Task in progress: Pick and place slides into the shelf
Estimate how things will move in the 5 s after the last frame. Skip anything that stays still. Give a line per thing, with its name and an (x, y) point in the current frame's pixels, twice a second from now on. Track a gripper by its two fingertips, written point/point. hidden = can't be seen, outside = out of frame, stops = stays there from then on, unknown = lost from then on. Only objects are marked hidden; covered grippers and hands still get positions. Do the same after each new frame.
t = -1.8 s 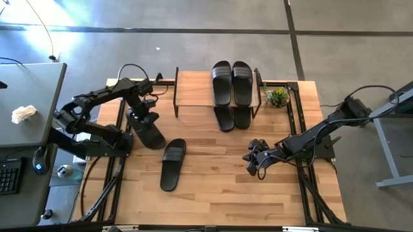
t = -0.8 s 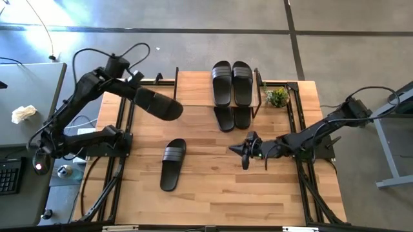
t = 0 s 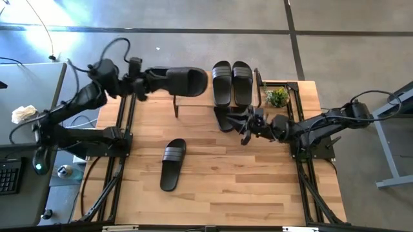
black slide sandal: (176, 81) (194, 93) (203, 100) (205, 102) (209, 106) (211, 114) (213, 126) (215, 138) (215, 154) (212, 169) (203, 174)
robot's left gripper: (171, 79)/(171, 79) (200, 96)/(200, 96) (203, 100)/(203, 100) (204, 101)/(204, 101) (210, 107)/(210, 107) (210, 110)/(211, 111) (202, 112)/(203, 118) (173, 129)/(168, 135) (171, 153)/(168, 159) (172, 163)/(171, 170) (175, 166)/(174, 173)
robot's right gripper: (226, 119)/(226, 117) (236, 103)/(239, 98) (235, 105)/(236, 99) (233, 107)/(234, 101) (232, 106)/(233, 101) (232, 104)/(232, 103) (231, 105)/(231, 105) (231, 119)/(231, 118) (235, 135)/(235, 135) (213, 149)/(213, 149) (202, 152)/(202, 152)

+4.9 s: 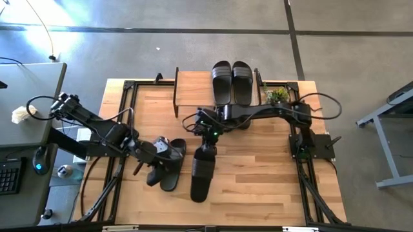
black slide sandal: (173, 164) (173, 164) (173, 164) (173, 164) (173, 164) (175, 164) (180, 159) (185, 149) (188, 138) (189, 130) (189, 122)
robot's left gripper: (174, 165)/(174, 173) (177, 168)/(177, 176) (176, 166)/(177, 174) (164, 164)/(164, 172) (165, 159)/(166, 167) (169, 155)/(171, 162) (176, 153)/(176, 154) (182, 142)/(183, 142) (186, 127)/(186, 127) (184, 115)/(184, 115) (185, 111)/(185, 112)
robot's right gripper: (203, 153)/(203, 152) (201, 150)/(202, 147) (203, 146)/(204, 140) (207, 138)/(208, 131) (219, 138)/(220, 130) (224, 145)/(225, 137) (234, 158)/(235, 155) (235, 179)/(235, 179) stops

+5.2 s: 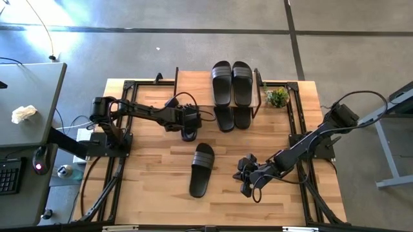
black slide sandal: (201, 171) (201, 171) (201, 171) (201, 171) (201, 171) (201, 171) (201, 171) (204, 164) (205, 154) (204, 140) (206, 131)
robot's left gripper: (185, 111)/(186, 113) (183, 110)/(186, 114) (186, 115)/(189, 120) (189, 133)/(191, 138) (182, 166)/(182, 172) (193, 164)/(193, 171) (196, 161)/(197, 167) (199, 155)/(200, 159) (202, 145)/(202, 145) (199, 130)/(199, 130) (200, 122)/(200, 122)
robot's right gripper: (233, 178)/(233, 178) (233, 178)/(233, 178) (233, 178)/(233, 178) (228, 180)/(228, 176) (220, 177)/(221, 170) (218, 173)/(220, 166) (221, 174)/(223, 167) (222, 174)/(223, 167) (228, 177)/(229, 174) (236, 181)/(236, 181) (237, 182)/(237, 182)

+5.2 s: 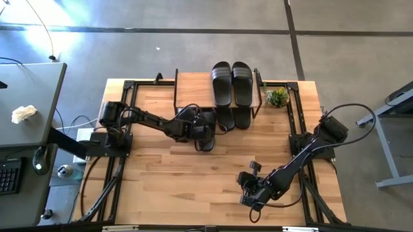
black slide sandal: (206, 128) (206, 123) (206, 123) (206, 125) (206, 125) (206, 125) (206, 125) (206, 125) (206, 125) (206, 124) (206, 119)
robot's left gripper: (202, 122)/(202, 122) (201, 116)/(201, 116) (201, 118)/(203, 120) (200, 120)/(204, 126) (201, 121)/(205, 128) (205, 149)/(205, 155) (205, 170)/(205, 170) (207, 165)/(207, 165) (208, 152)/(208, 152) (208, 152)/(208, 152) (208, 140)/(208, 140)
robot's right gripper: (238, 182)/(238, 182) (238, 182)/(238, 182) (238, 181)/(238, 181) (238, 181)/(238, 181) (238, 180)/(238, 180) (238, 179)/(238, 179) (239, 176)/(239, 176) (240, 169)/(240, 169) (242, 155)/(242, 155) stops

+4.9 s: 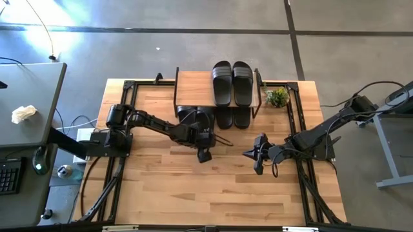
black slide sandal: (206, 121) (205, 110) (205, 107) stops
black slide sandal: (187, 116) (186, 115) (186, 114) (186, 113) (186, 113) (186, 113) (186, 113) (186, 109) stops
robot's left gripper: (208, 142)/(208, 142) (208, 131)/(208, 131) (210, 127)/(210, 127) (211, 138)/(211, 138) (201, 160)/(201, 160) (197, 152)/(197, 152) (190, 143)/(190, 143) (191, 133)/(191, 133) (190, 129)/(190, 129) (193, 132)/(193, 132) (196, 142)/(196, 142)

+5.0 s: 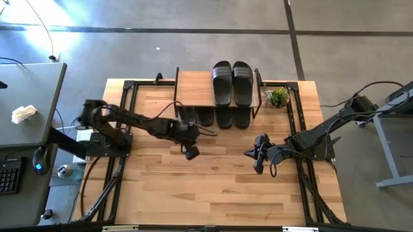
robot's left gripper: (196, 142)/(196, 142) (206, 130)/(206, 130) (176, 92)/(176, 93) (143, 86)/(143, 87) (131, 96)/(131, 96) (119, 99)/(119, 99) (137, 108)/(137, 108) (150, 116)/(150, 116) (157, 120)/(157, 120) (162, 125)/(162, 125) (163, 125)/(163, 125)
robot's right gripper: (244, 154)/(244, 154) (241, 147)/(241, 147) (289, 92)/(289, 92) (306, 90)/(306, 90) (306, 100)/(306, 100) (306, 100)/(306, 100) (288, 110)/(288, 110) (277, 117)/(277, 117) (273, 119)/(273, 119) (266, 124)/(266, 124) (261, 124)/(261, 124)

